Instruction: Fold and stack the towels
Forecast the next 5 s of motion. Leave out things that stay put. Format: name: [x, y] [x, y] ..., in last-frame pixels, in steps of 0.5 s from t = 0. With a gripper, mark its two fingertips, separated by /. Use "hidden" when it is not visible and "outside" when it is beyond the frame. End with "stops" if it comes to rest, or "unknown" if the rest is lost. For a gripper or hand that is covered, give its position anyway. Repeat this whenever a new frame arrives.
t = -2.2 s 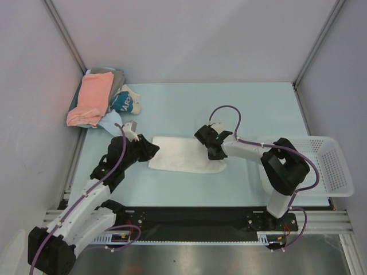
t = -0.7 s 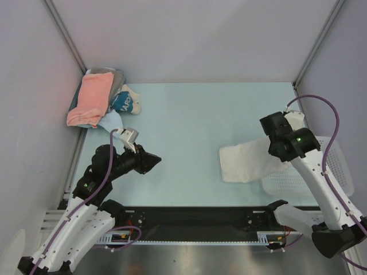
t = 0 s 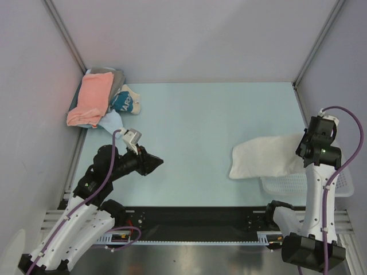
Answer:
white towel: [271, 156] [274, 157] [278, 158] [286, 161] [298, 166] [302, 169] stops
robot's left gripper: [160, 159]/[163, 160] [161, 160]/[163, 161] [161, 159]/[163, 161] [160, 159]/[163, 161] [160, 159]/[163, 161] [161, 159]/[163, 161] [160, 159]/[164, 161] [143, 141]/[150, 140] [101, 118]/[108, 111] [96, 111]/[101, 105] [96, 114]/[101, 108]
robot's right gripper: [307, 152]/[307, 152] [310, 154]/[310, 154] [314, 160]/[314, 160] [326, 164]/[326, 164] [332, 164]/[332, 164] [327, 152]/[348, 165] [288, 95]/[310, 106] [218, 113]/[238, 115] [200, 135]/[218, 134] [199, 139]/[217, 138] [199, 139]/[216, 138]

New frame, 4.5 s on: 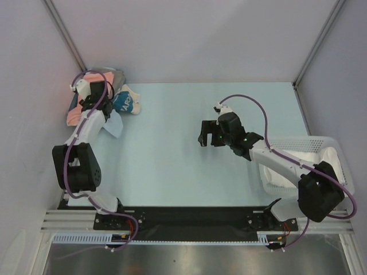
pink towel: [92, 100] [92, 100] [92, 100] [91, 99] [97, 90] [161, 106] [184, 145] [185, 149] stops
robot's left gripper: [96, 112]/[102, 105] [96, 113]/[101, 107] [95, 115]/[101, 109] [98, 116]/[99, 115] [103, 85]/[103, 85] [139, 62]/[139, 62] [172, 98]/[178, 97] [162, 132]/[166, 131] [151, 156]/[157, 154] [150, 159]/[157, 157] [151, 159]/[158, 157]
robot's right gripper: [199, 139]/[217, 138] [199, 140]/[216, 138] [200, 140]/[217, 138] [199, 141]/[216, 139] [200, 140]/[217, 139] [204, 140]/[222, 139] [211, 137]/[229, 138] [216, 158]/[227, 159] [218, 169]/[225, 170] [219, 171]/[222, 172] [222, 170]/[222, 170]

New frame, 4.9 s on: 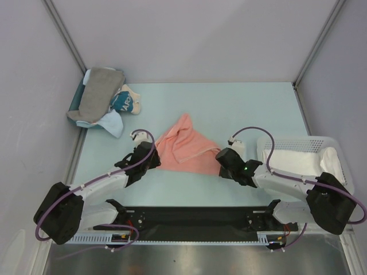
robot's left gripper: [151, 159]/[158, 157] [152, 161]/[158, 160] [152, 162]/[158, 161] [154, 163]/[156, 162] [157, 157]/[157, 157] [158, 159]/[158, 159] [158, 175]/[158, 175] [155, 174]/[160, 173] [156, 174]/[162, 172] [161, 172]/[161, 172] [165, 151]/[165, 151]
robot's right gripper: [222, 171]/[222, 171] [224, 166]/[224, 166] [225, 166]/[225, 166] [225, 165]/[225, 165] [226, 160]/[226, 160] [228, 158]/[228, 158] [228, 165]/[228, 165] [227, 165]/[227, 165] [227, 165]/[227, 165] [228, 164]/[228, 164] [226, 142]/[226, 142]

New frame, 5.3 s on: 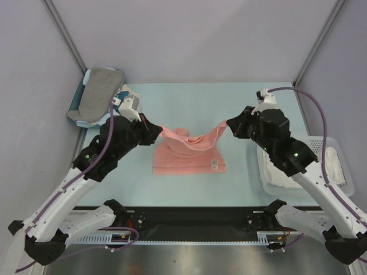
pink towel: [190, 151] [194, 121] [193, 116] [190, 116] [191, 106] [191, 114] [191, 111] [190, 114] [190, 121] [190, 124] [190, 126]
robot's left gripper: [161, 128]/[161, 128] [130, 89]/[130, 89] [123, 64]/[123, 64] [161, 47]/[161, 47] [161, 48]/[161, 48] [162, 80]/[162, 80] [164, 71]/[164, 71] [159, 69]/[159, 69] [160, 84]/[160, 84] [158, 92]/[158, 92] [157, 103]/[157, 103]
robot's right gripper: [229, 121]/[229, 121] [267, 80]/[267, 80] [267, 52]/[267, 52] [232, 44]/[232, 44] [227, 48]/[227, 48] [226, 74]/[226, 74] [227, 68]/[227, 68] [226, 68]/[226, 68] [226, 88]/[226, 88] [227, 91]/[227, 91] [226, 103]/[226, 103]

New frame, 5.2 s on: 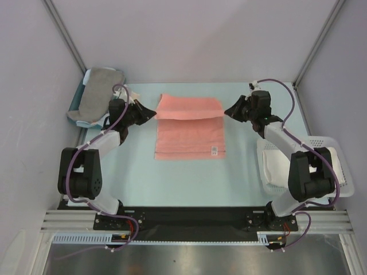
pink towel: [190, 127] [190, 129] [190, 130] [190, 130] [190, 130] [190, 131] [190, 132] [190, 133] stops
robot's left gripper: [156, 113]/[156, 113] [159, 133]/[159, 133] [155, 136]/[155, 136] [154, 139]/[154, 139] [154, 148]/[154, 148] [154, 145]/[154, 145] [154, 147]/[154, 147] [156, 157]/[156, 157] [156, 157]/[156, 157] [157, 161]/[157, 161] [151, 159]/[158, 156]
robot's right gripper: [226, 112]/[226, 112] [224, 129]/[224, 129] [227, 131]/[227, 131] [228, 139]/[228, 139] [225, 146]/[225, 146] [227, 141]/[227, 141] [229, 147]/[229, 147] [227, 157]/[227, 157] [227, 157]/[227, 157] [230, 158]/[230, 158] [230, 155]/[236, 157]

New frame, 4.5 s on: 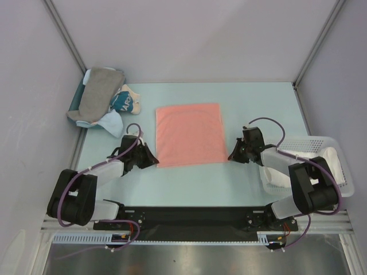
robot's left gripper: [157, 161]/[158, 161] [151, 157]/[158, 154] [150, 112]/[158, 109] [153, 113]/[160, 110] [155, 111]/[161, 109] [157, 110]/[160, 109] [161, 102]/[161, 102] [161, 101]/[161, 101] [160, 105]/[160, 105] [159, 120]/[159, 120] [157, 125]/[157, 125]
robot's right gripper: [230, 158]/[230, 158] [230, 153]/[237, 156] [221, 102]/[228, 104] [217, 104]/[223, 106] [216, 104]/[222, 106] [216, 104]/[220, 105] [221, 103]/[221, 103] [222, 93]/[222, 93] [225, 106]/[225, 106] [224, 117]/[224, 117] [226, 122]/[226, 122]

